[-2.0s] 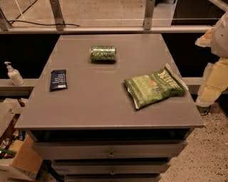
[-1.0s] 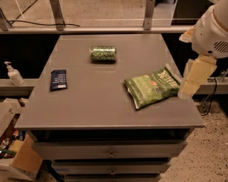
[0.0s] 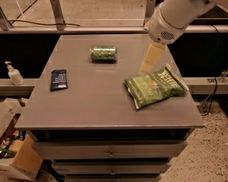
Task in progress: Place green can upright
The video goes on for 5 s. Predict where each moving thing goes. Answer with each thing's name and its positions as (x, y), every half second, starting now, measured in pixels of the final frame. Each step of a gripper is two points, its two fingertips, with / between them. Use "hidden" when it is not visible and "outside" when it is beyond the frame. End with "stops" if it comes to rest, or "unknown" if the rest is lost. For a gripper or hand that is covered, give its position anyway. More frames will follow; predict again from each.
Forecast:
green can: (103, 54) (103, 54) (103, 54) (103, 54) (103, 54) (103, 54) (103, 54) (104, 55) (104, 53) (104, 48) (104, 44)
robot gripper: (143, 74)/(145, 28) (131, 70)/(134, 30) (118, 67)/(123, 32) (110, 67)/(115, 34) (103, 67)/(107, 36) (97, 68)/(101, 39) (95, 68)/(98, 42) (96, 66)/(98, 49) (95, 61)/(97, 48) (94, 55)/(96, 42) (93, 49)/(96, 37)

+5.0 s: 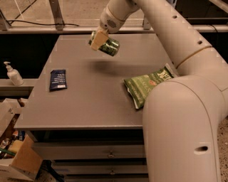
green can: (104, 44) (101, 42) (100, 40) (101, 40) (102, 41) (104, 43) (104, 45) (102, 47) (99, 48) stops
robot gripper: (93, 49)/(96, 37) (89, 44)/(92, 33) (88, 39)/(91, 30) (89, 39)/(92, 30) (91, 38)/(94, 28) (94, 40)/(97, 30) (94, 43)/(97, 33) (92, 45)/(95, 35) (89, 46)/(92, 36) stops

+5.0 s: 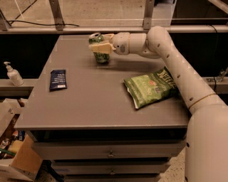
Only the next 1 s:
robot gripper: (89, 47)/(93, 36) (92, 54)/(100, 35) (99, 57)/(112, 34)

